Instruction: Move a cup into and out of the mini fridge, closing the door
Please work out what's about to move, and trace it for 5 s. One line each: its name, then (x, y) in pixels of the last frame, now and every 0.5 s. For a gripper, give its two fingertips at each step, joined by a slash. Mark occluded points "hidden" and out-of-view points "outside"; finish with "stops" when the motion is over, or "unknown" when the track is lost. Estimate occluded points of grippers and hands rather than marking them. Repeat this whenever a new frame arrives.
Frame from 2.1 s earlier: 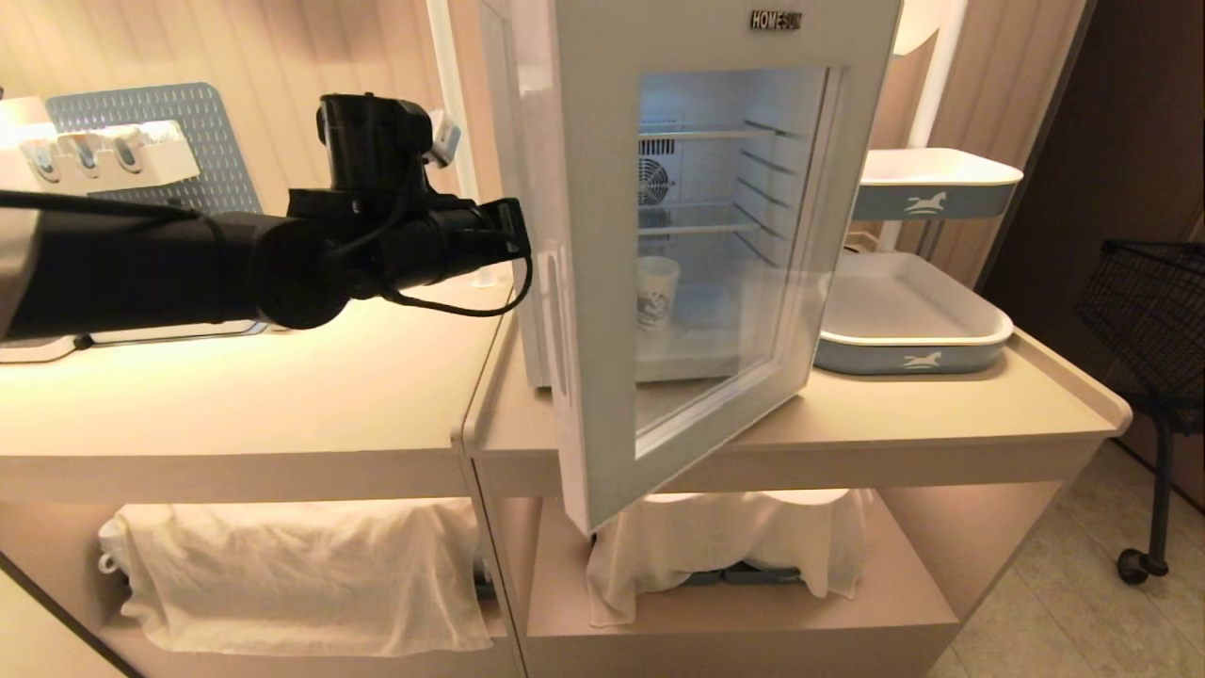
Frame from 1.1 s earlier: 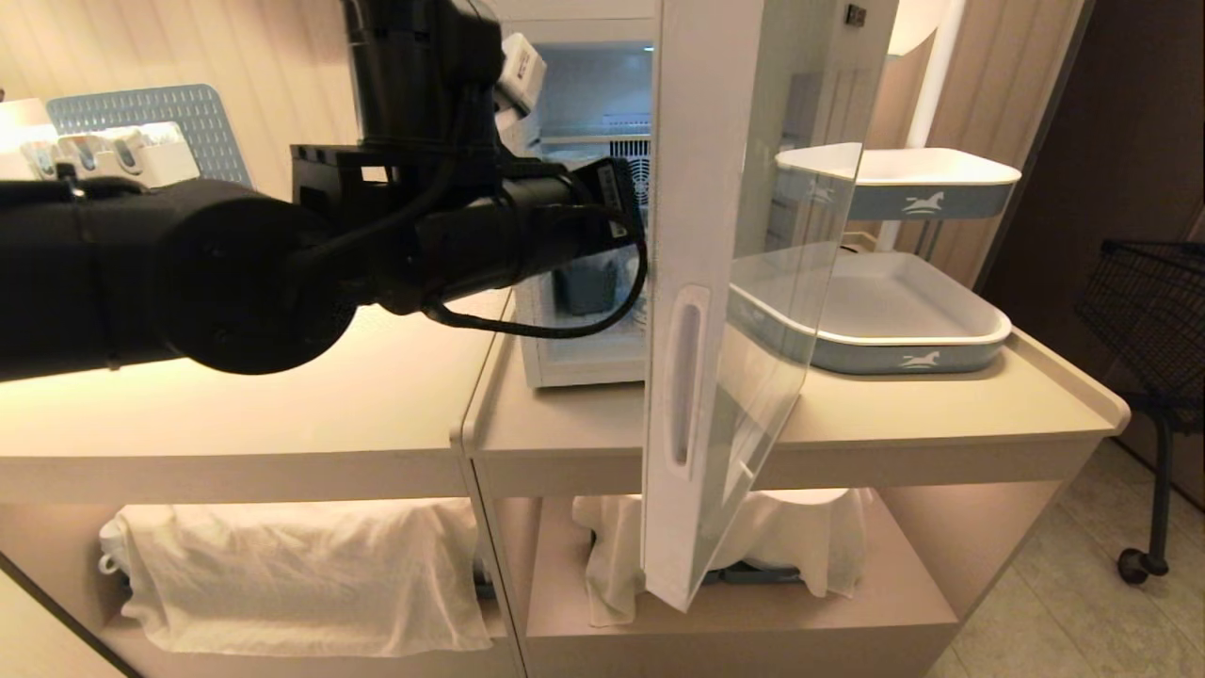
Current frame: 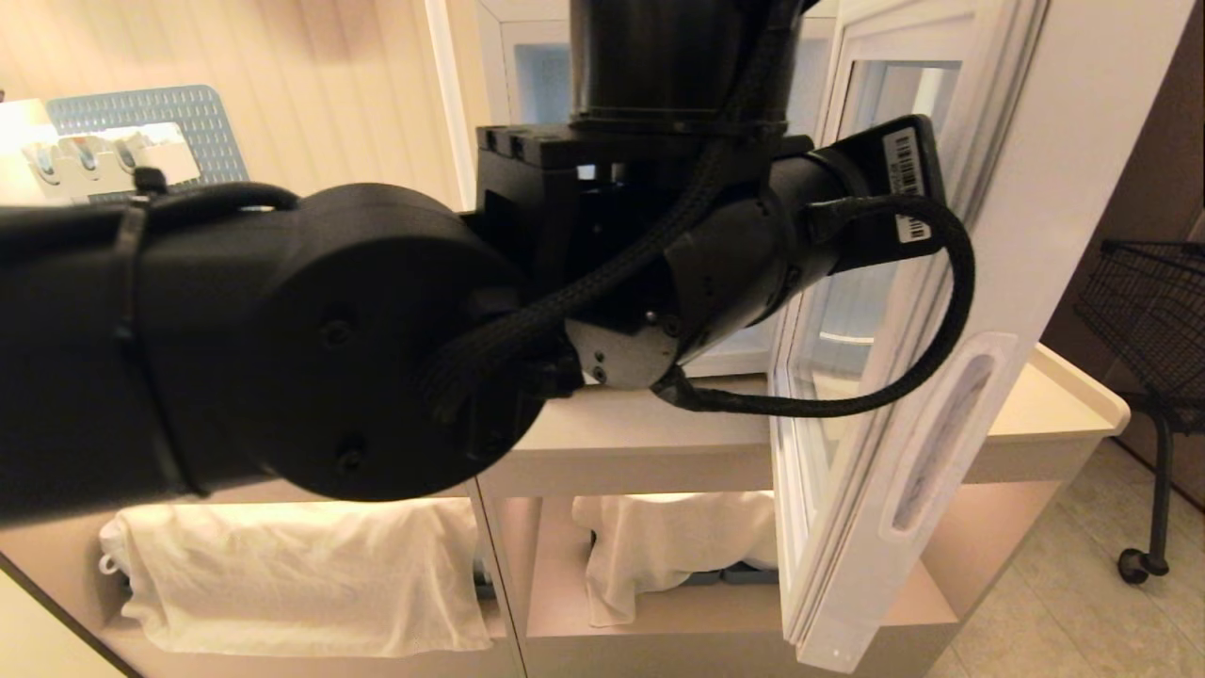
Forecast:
white mini fridge door with glass panel: (945, 301) (993, 309) (1007, 307) stops
robot's left gripper: (865, 179)/(873, 177) (998, 187)/(1008, 184) (837, 250)/(844, 249) (563, 248)/(568, 247) (318, 276)/(322, 275) (135, 538)/(139, 538) outside outside outside stops

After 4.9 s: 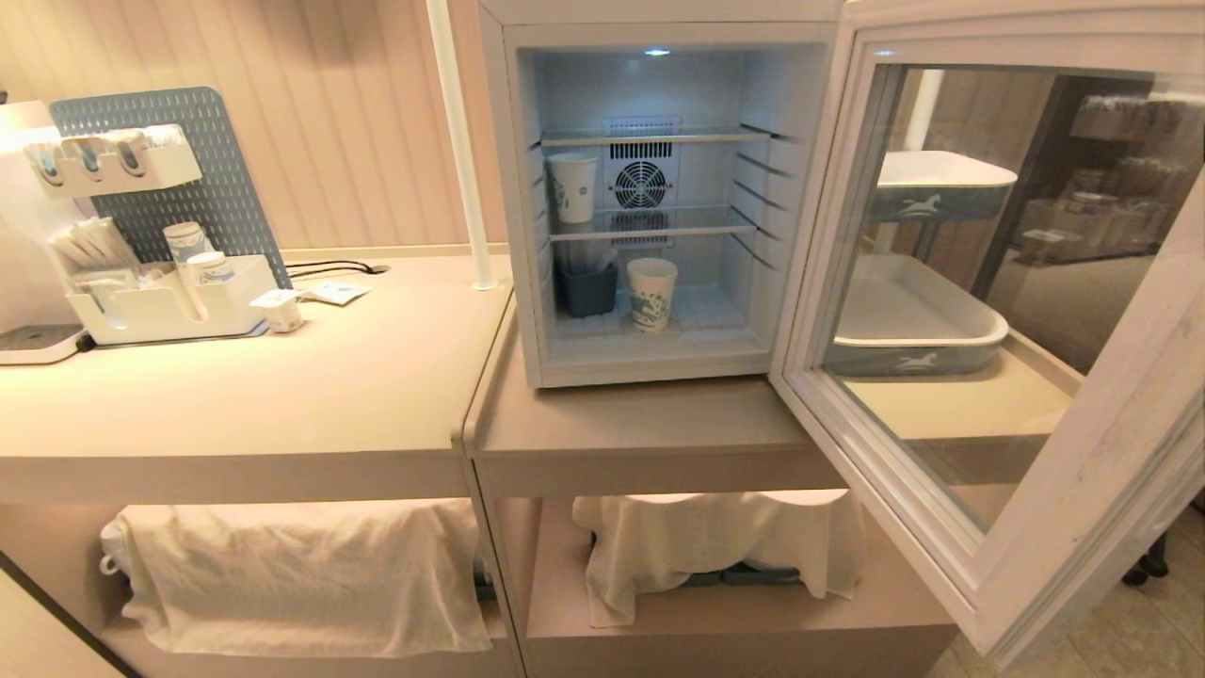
white mini fridge door with glass panel: (1007, 307) (1019, 307) (1031, 307) (1056, 302) (1090, 294) (1118, 289) (1124, 291) (1134, 304) stops
white paper cup with blue pattern: (653, 294) (668, 294) (683, 294) (723, 292) (781, 290) (828, 289) (836, 295) (852, 307) (859, 313) stops

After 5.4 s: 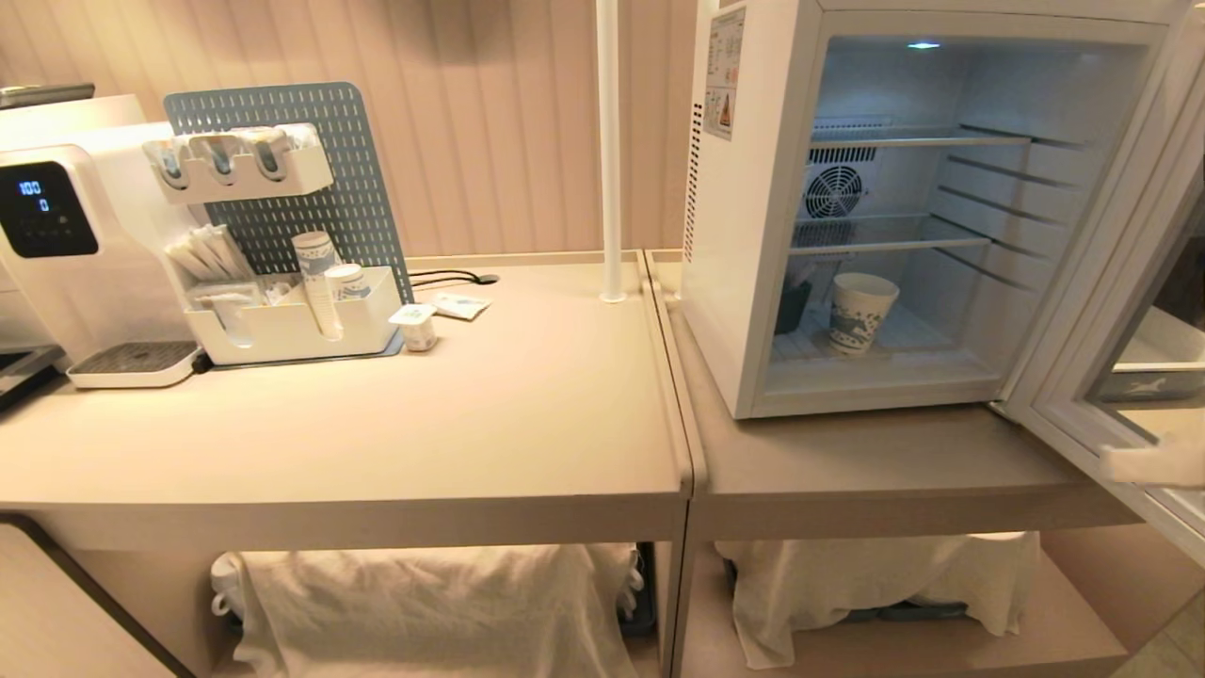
white paper cup with blue pattern: (860, 313) (860, 313) (860, 313) (860, 313) (860, 313) (860, 313) (860, 313) (859, 313) (859, 312) (861, 314) (889, 319)
robot's right gripper: (1102, 474)/(1105, 475) (925, 371)/(927, 371) (903, 344)/(905, 344) (914, 368)/(916, 368) (900, 358)/(902, 358) (879, 340)/(909, 339) (852, 336)/(911, 335) (830, 316)/(897, 317) (819, 309)/(887, 311) (838, 322)/(873, 323) (854, 325)/(890, 325)

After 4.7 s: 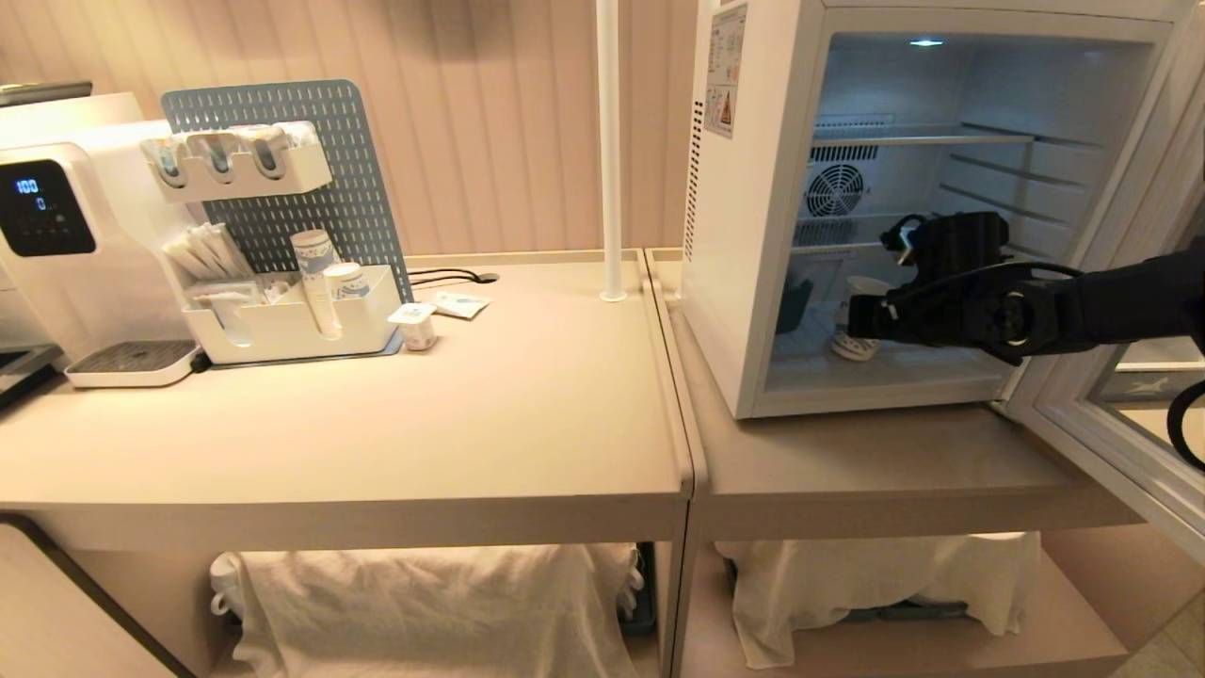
white paper cup with blue pattern: (862, 318) (912, 320) (1044, 379) (1157, 435) (1203, 473) (1203, 489) hidden hidden hidden hidden hidden
robot's right gripper: (841, 328)/(876, 329) (881, 326)/(922, 324) (1000, 387)/(1054, 377) (1113, 451)/(1179, 433) (1171, 493)/outside (1199, 507)/outside outside outside outside outside outside

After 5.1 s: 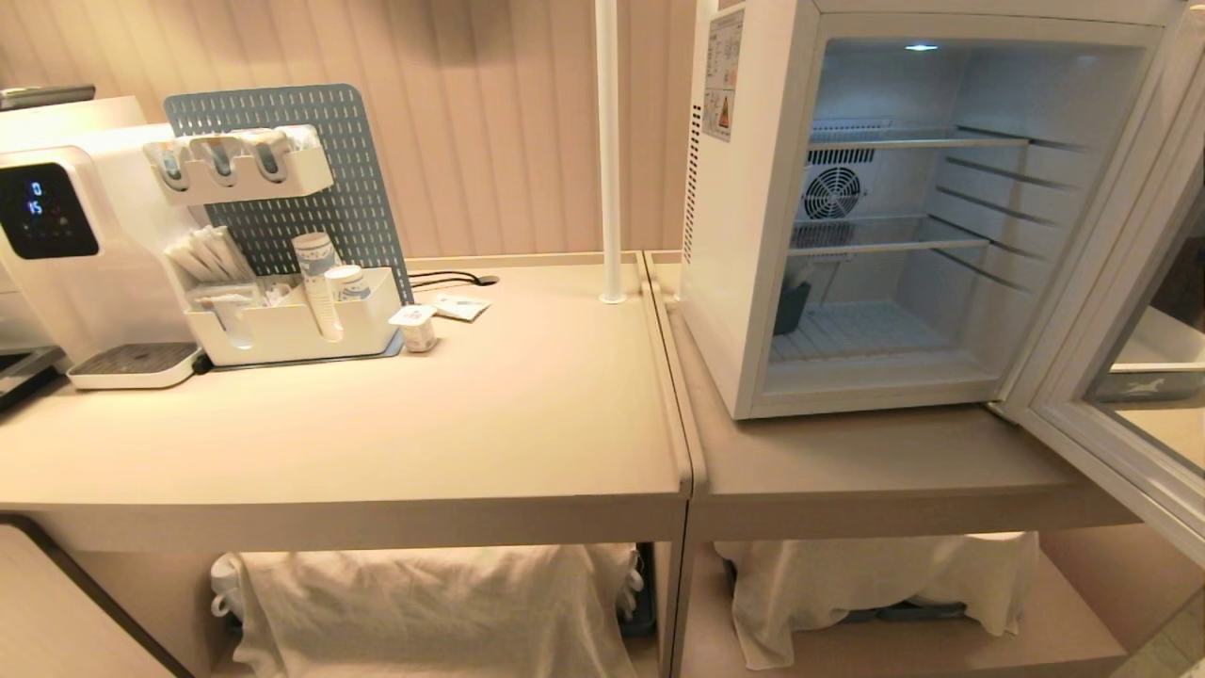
white mini fridge door with glass panel: (1139, 311) (1139, 311) (1139, 311) (1137, 311) (1149, 347) (1190, 453) (1184, 448) (1184, 448) (1182, 444) (1181, 443) hidden

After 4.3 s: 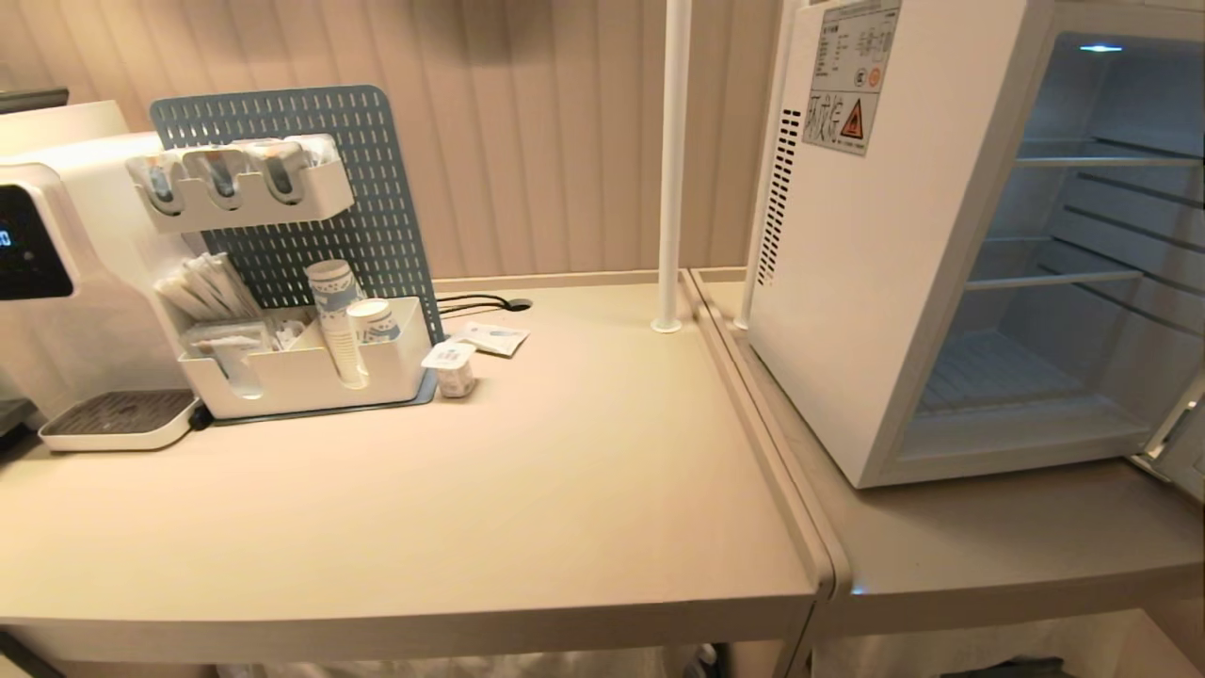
white paper cup with blue pattern: hidden hidden hidden hidden hidden hidden hidden hidden hidden (1158, 475) (1020, 429)
robot's right gripper: outside outside outside outside outside outside outside outside outside (1093, 466)/(1135, 466) (883, 392)/(919, 392)

